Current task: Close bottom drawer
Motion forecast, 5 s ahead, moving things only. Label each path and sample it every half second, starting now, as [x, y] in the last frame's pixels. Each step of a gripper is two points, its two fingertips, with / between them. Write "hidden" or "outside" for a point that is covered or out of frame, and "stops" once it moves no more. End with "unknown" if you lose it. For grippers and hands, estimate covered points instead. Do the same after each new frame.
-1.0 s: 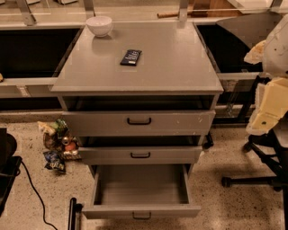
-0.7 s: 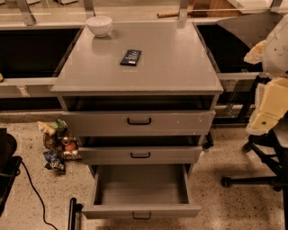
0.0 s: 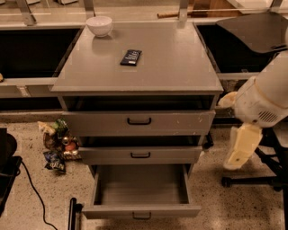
robot gripper with yellow fingers: [220, 104]/[230, 167] [205, 121]/[215, 183] [191, 138]/[200, 199] [183, 153]/[191, 211] [175, 168]/[181, 223] [169, 175]/[175, 226] [164, 182]/[170, 228] [163, 185]/[169, 228] [159, 195]/[164, 228] [157, 214]/[160, 227] [158, 224]/[160, 227]

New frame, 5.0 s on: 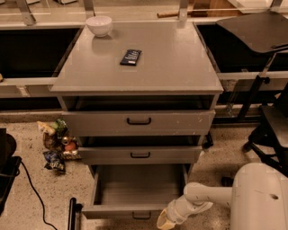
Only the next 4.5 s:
grey drawer with black handle: [141, 192] [141, 191] [141, 190] [141, 183] [141, 174] [141, 173] [141, 173] [141, 171] [141, 167] [141, 164]
robot gripper with yellow fingers: [158, 224]/[160, 227] [159, 222]/[161, 225] [160, 219]/[162, 222] [163, 204]/[166, 226] [167, 188]/[170, 221] [167, 188]/[169, 209] [167, 192]/[169, 195] [169, 188]/[170, 195] [171, 179]/[171, 199] [173, 173]/[173, 203]

